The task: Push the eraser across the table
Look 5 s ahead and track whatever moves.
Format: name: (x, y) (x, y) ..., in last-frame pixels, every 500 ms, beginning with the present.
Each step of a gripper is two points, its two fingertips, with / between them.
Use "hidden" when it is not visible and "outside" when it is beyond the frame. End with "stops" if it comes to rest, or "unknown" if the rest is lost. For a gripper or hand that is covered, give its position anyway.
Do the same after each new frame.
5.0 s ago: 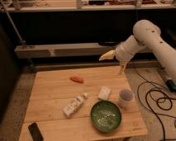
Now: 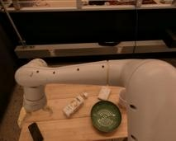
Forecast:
robot's right gripper: (50, 113)/(23, 126) (46, 114)/(20, 128) (41, 116)/(16, 133) (39, 117)/(13, 135) (36, 117)/(11, 137) (35, 118)/(10, 138) (33, 118)/(8, 138) (32, 119)/(7, 138) (30, 118)/(6, 138) (25, 121)/(7, 139) (13, 133)/(5, 139)

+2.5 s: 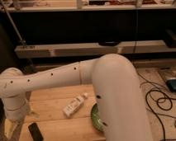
robot's right gripper: (35, 118)/(10, 138) (33, 118)/(8, 138) (32, 119)/(7, 138) (30, 118)/(6, 138) (25, 121)/(7, 139) (13, 133)/(5, 139) outside outside outside outside (26, 139)/outside

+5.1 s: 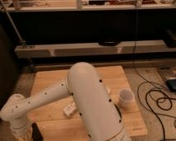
black eraser: (36, 132) (37, 132) (37, 132) (37, 132) (37, 132) (37, 132) (37, 132) (38, 132) (38, 131) (40, 129) (43, 127)
robot's right gripper: (26, 139)/outside (29, 136)/(28, 137) (32, 132)/(31, 133) (33, 128)/(27, 135) (28, 124)/outside (25, 132)/outside (23, 138)/(22, 139) (29, 138)/(28, 139) (30, 138)/(29, 139) (33, 136)/(32, 137) (37, 133)/(36, 134)

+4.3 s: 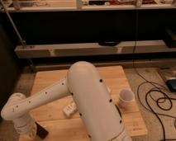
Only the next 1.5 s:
black eraser: (39, 130) (42, 128) (45, 125) (47, 122)
robot's right gripper: (32, 137)/(31, 138) (35, 134)/(34, 135) (38, 131)/(37, 132) (41, 127)/(40, 128)

